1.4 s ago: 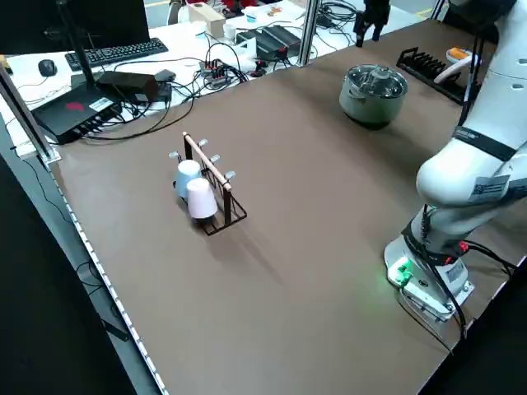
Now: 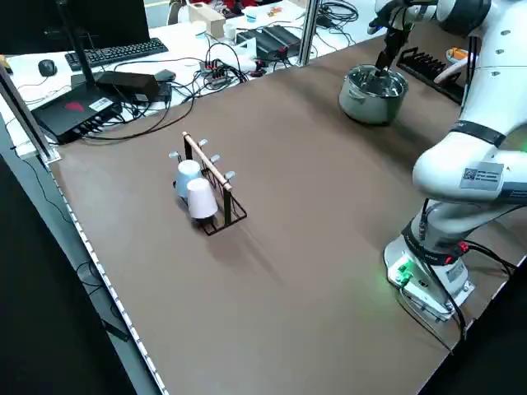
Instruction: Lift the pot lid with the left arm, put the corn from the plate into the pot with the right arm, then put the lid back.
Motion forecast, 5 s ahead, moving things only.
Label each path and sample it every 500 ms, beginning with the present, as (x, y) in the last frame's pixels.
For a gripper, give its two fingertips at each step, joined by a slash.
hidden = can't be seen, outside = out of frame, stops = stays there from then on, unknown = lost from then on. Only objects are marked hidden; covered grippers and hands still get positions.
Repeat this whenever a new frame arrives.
glass pot lid: (377, 81) (377, 81) (374, 77) (369, 67) (364, 58) (351, 67) (335, 83) (329, 92) (331, 97) stops
left gripper: (377, 74)/(385, 71) (376, 75)/(383, 72) (373, 72)/(380, 68) (368, 61)/(375, 58) (364, 51)/(370, 48) (349, 59)/(357, 56) (330, 73)/(340, 71) (324, 82)/(335, 80) (327, 88)/(338, 84) stops

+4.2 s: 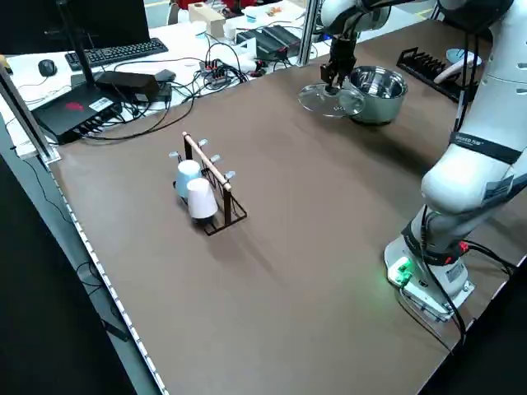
glass pot lid: (331, 100) (331, 100) (331, 100) (331, 100) (332, 100) (332, 99) (331, 98) (347, 87) (364, 76) (375, 69) (378, 73)
orange corn cob: hidden hidden hidden (391, 73) (381, 81) (374, 88) stops
left gripper: (328, 90)/(339, 86) (328, 90)/(339, 86) (328, 90)/(339, 86) (328, 90)/(339, 86) (328, 90)/(339, 86) (328, 89)/(339, 86) (328, 88)/(339, 85) (345, 77)/(355, 74) (363, 66)/(371, 64) (376, 60)/(383, 58) (378, 63)/(386, 61)
right gripper: outside outside outside (381, 73)/(393, 70) (373, 81)/(385, 79) (365, 87)/(378, 85) (360, 81)/(375, 82) outside outside outside outside

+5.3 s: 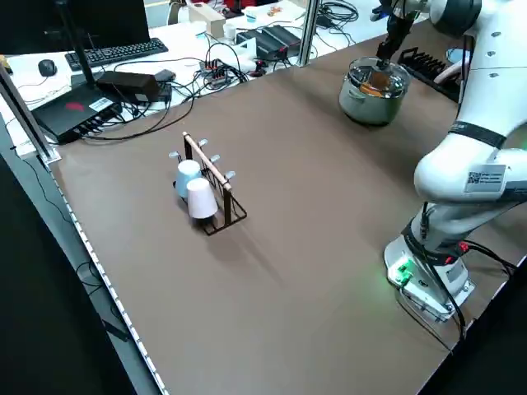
left gripper: (380, 65)/(387, 63) (380, 67)/(387, 64) (380, 69)/(387, 66) (379, 72)/(387, 69) (375, 66)/(384, 62) (367, 53)/(379, 48) (359, 40)/(374, 33) (348, 33)/(365, 27) (334, 29)/(356, 24) (323, 26)/(348, 21) (315, 25)/(341, 20)

